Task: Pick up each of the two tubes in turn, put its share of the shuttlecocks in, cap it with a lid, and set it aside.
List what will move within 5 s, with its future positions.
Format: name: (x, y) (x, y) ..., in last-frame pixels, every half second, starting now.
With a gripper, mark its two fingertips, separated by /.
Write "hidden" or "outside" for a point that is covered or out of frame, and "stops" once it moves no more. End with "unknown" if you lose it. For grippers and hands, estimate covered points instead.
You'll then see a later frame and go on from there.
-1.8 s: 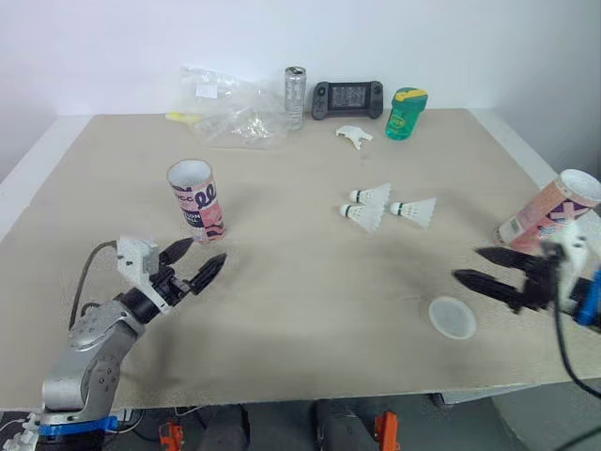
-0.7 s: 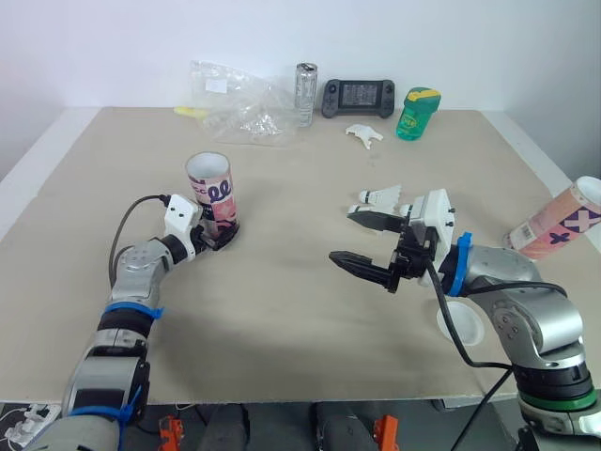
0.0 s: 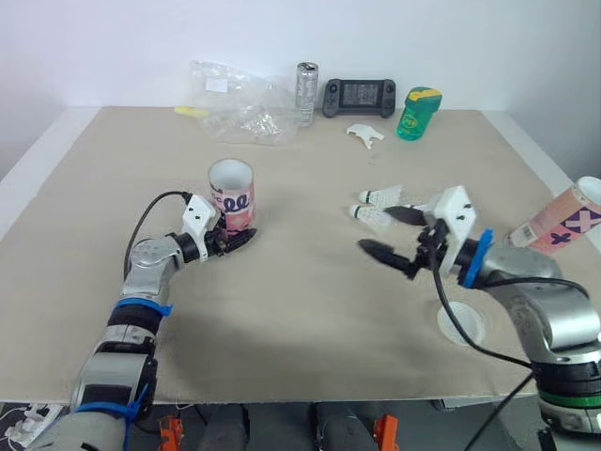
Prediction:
pink tube with purple lettering: (233, 200) (239, 237) (233, 263) (231, 269) (233, 269) (234, 268) stops
white shuttlecock: (374, 218) (371, 217) (365, 215) (339, 213) (286, 214) hidden hidden hidden hidden hidden hidden
white shuttlecock: (426, 214) (426, 214) (425, 214) (424, 212) hidden hidden (424, 212) (424, 212) (424, 212) (413, 167) (285, 239)
left gripper: (225, 217)/(257, 229) (229, 250)/(245, 275) (220, 275)/(230, 304) (216, 282)/(225, 312) (217, 281)/(225, 312) (218, 282)/(225, 313) (219, 284)/(228, 315) (220, 285)/(231, 316) stops
right gripper: (357, 241)/(382, 210) (360, 236)/(390, 215) (342, 229)/(366, 216) (328, 222)/(337, 217) (282, 245)/(280, 227) (311, 261)/(298, 208) (405, 215)/(431, 186) (426, 219)/(451, 205) (416, 218)/(428, 213) (404, 180)/(410, 174) (290, 258)/(290, 241)

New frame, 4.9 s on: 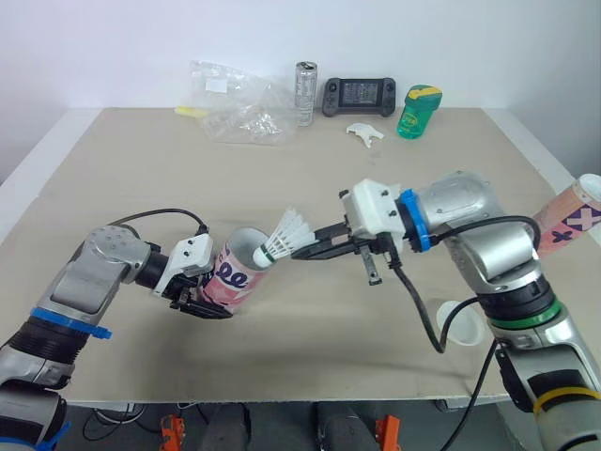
pink tube with purple lettering: (238, 271) (239, 271) (236, 271) (236, 271) (236, 271) (236, 271) (238, 266) (237, 266) (239, 266) (241, 266) (270, 256)
white shuttlecock: hidden hidden (378, 196) (378, 196) (373, 196) (295, 210) (244, 255) (243, 255) (245, 255) (247, 256) (272, 244)
left gripper: (223, 285)/(234, 315) (224, 285)/(235, 316) (220, 286)/(231, 317) (221, 285)/(232, 316) (222, 285)/(233, 316) (222, 285)/(233, 316) (222, 281)/(231, 312) (221, 281)/(230, 313) (224, 281)/(234, 312) (227, 281)/(238, 311) (269, 272)/(280, 301)
right gripper: (290, 256)/(294, 247) (288, 266)/(273, 216) (393, 197)/(420, 178) (365, 204)/(392, 191) (367, 203)/(374, 199) (304, 226)/(308, 221) (271, 273)/(256, 240) (253, 239)/(246, 221) (254, 240)/(249, 228) (255, 242)/(251, 235) (377, 256)/(365, 227)

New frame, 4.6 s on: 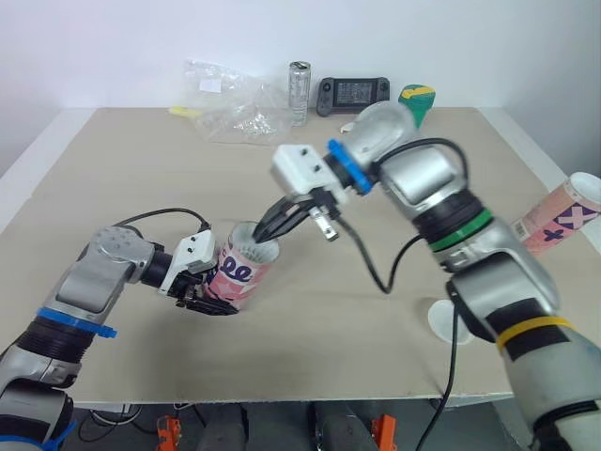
pink tube with purple lettering: (241, 266) (275, 258) (295, 268) (293, 268) (291, 269) (291, 268) (291, 268) (289, 268) stops
white shuttlecock: (247, 256) (276, 246) (297, 256) (295, 257) (293, 257) (293, 257) (293, 257) hidden hidden hidden hidden
round translucent white lid: (452, 321) (454, 323) (447, 315) (427, 303) (407, 291) (339, 241) (304, 232) (298, 236) (296, 240) (296, 246) (292, 247)
left gripper: (227, 281)/(239, 311) (273, 273)/(285, 302) (297, 279)/(310, 307) (294, 279)/(307, 308) (292, 279)/(304, 308) (292, 279)/(304, 309) (292, 279)/(303, 309) (290, 280)/(301, 309) (288, 280)/(300, 309) stops
right gripper: (255, 242)/(252, 237) (387, 265)/(374, 235) (434, 312)/(415, 274) (415, 294)/(405, 272) (396, 275)/(394, 271) (327, 223)/(325, 217) (290, 213)/(287, 207) (285, 216)/(282, 210) (289, 220)/(285, 215) (295, 235)/(282, 221) (292, 239)/(274, 219)

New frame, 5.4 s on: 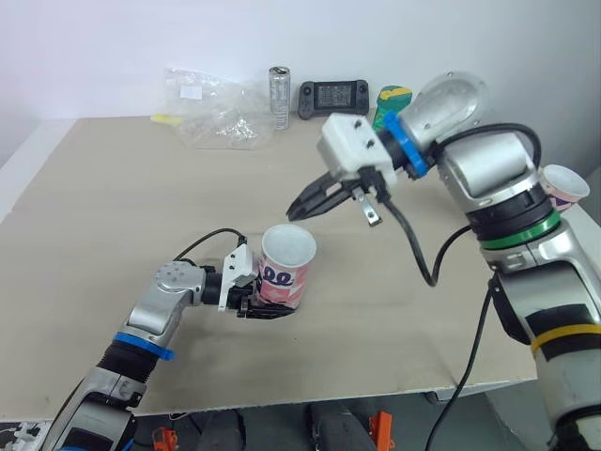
pink tube with purple lettering: (285, 269) (285, 270) (285, 271) (280, 284) (286, 286) (284, 286) (271, 296) (278, 287) (284, 278) (357, 248) (430, 219)
round translucent white lid: (288, 245) (288, 247) (288, 249) (281, 264) (289, 265) (285, 265) (269, 279) (277, 267) (285, 256) (368, 223) (451, 191)
left gripper: (285, 281)/(296, 310) (283, 280)/(295, 312) (282, 279)/(294, 314) (267, 287)/(276, 332) (222, 272)/(238, 315) (211, 271)/(230, 318) (205, 280)/(224, 328) (213, 278)/(232, 325) (221, 275)/(240, 322) (246, 242)/(267, 285) (272, 209)/(293, 248)
right gripper: (289, 220)/(286, 214) (315, 238)/(312, 215) (341, 256)/(337, 216) (341, 303)/(339, 256) (304, 319)/(302, 275) (290, 328)/(294, 283) (274, 338)/(281, 286) (275, 328)/(284, 282) (275, 318)/(286, 279) (335, 284)/(356, 257) (395, 251)/(425, 235)

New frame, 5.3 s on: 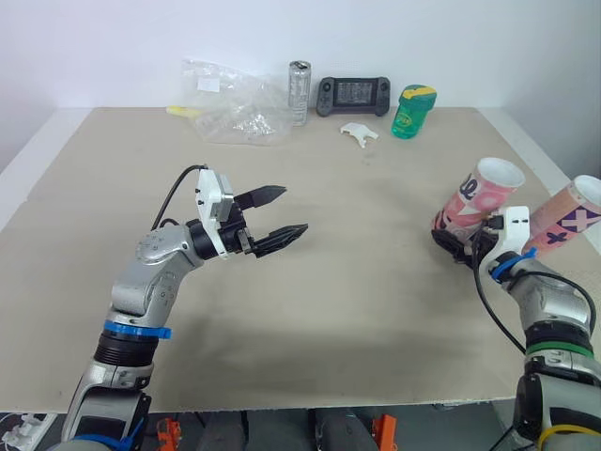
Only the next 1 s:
left gripper: (287, 189)/(309, 225) (248, 229)/(269, 260) (216, 261)/(238, 288)
right gripper: (431, 231)/(467, 222) (411, 255)/(436, 235) (394, 274)/(412, 246)

